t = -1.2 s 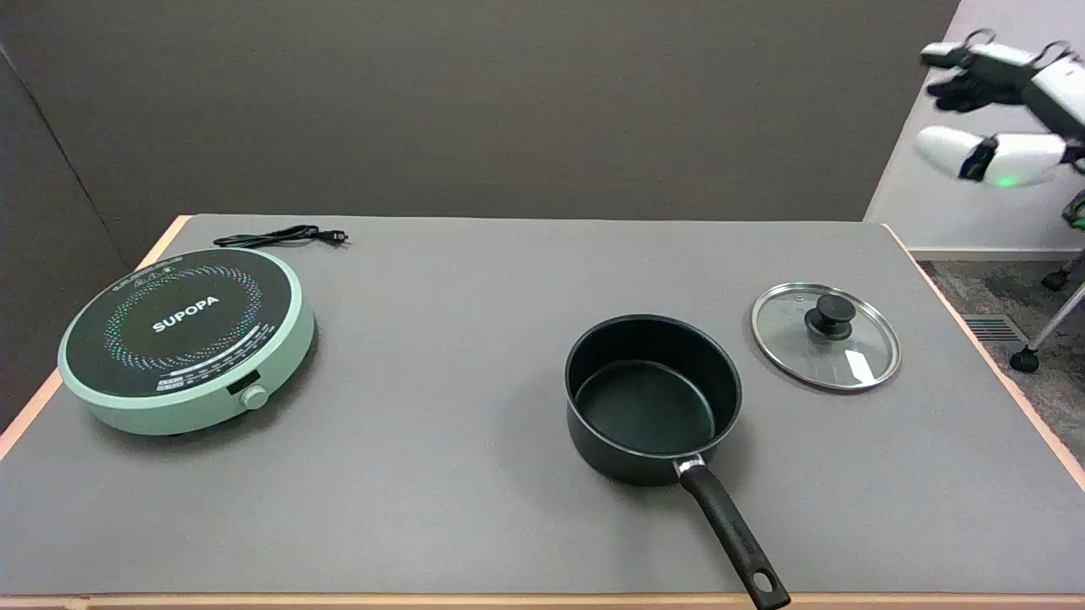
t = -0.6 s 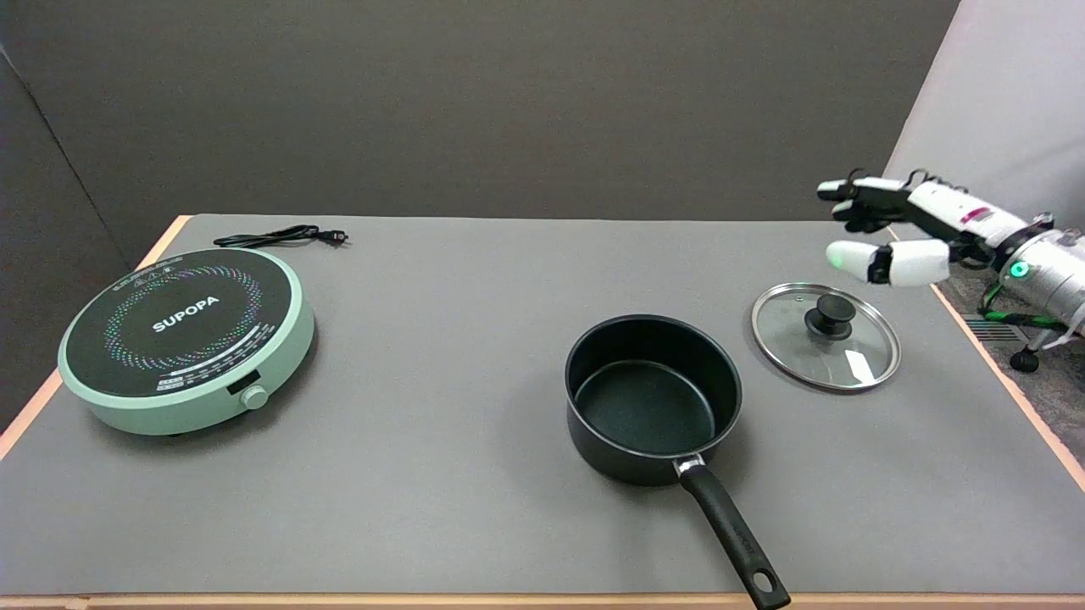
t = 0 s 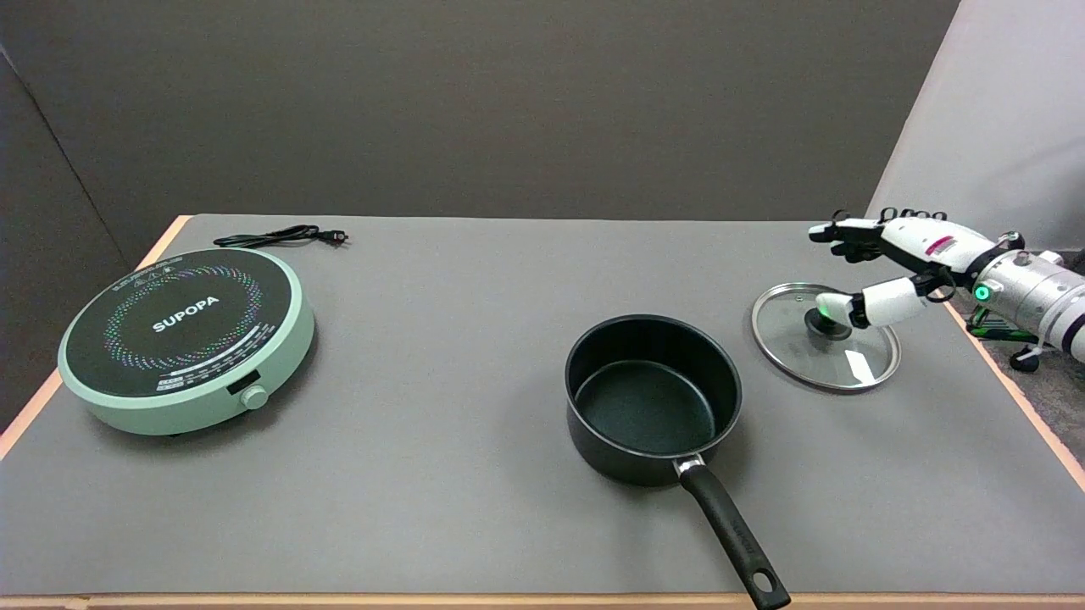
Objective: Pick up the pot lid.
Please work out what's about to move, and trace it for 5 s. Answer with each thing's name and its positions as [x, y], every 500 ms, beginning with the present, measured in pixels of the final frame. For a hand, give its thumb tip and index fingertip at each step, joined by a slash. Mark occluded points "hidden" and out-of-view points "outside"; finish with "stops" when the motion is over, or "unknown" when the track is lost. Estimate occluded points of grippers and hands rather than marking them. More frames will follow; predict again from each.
glass pot lid with black knob: [826, 337] [826, 337] [826, 337] [826, 337] [826, 337] [826, 337] [826, 338] [826, 339] [823, 336] [820, 327] [818, 316]
white five-fingered robot hand: [819, 303]/[810, 232] [832, 330]/[818, 253] [831, 336]/[812, 261] [827, 334]/[805, 267] [833, 331]/[811, 282] [835, 336]/[817, 293] [832, 337]/[822, 308] [828, 333]/[820, 313] [829, 331]/[816, 311] [833, 324]/[816, 303] [838, 315]/[817, 295]

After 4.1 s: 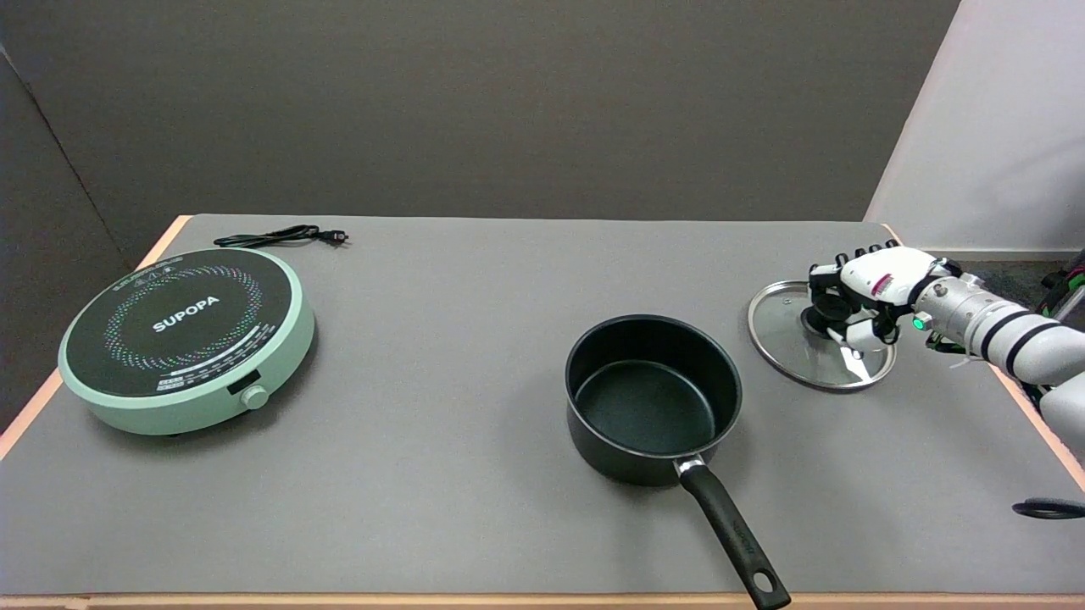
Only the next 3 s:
glass pot lid with black knob: [822, 336] [820, 325] [817, 314] [814, 302] [807, 287] [801, 271] [795, 256]
white five-fingered robot hand: [829, 330]/[815, 310] [834, 322]/[816, 302] [839, 313]/[817, 293] [841, 304]/[817, 284] [836, 291]/[814, 270] [830, 278]/[812, 257] [826, 264]/[810, 242]

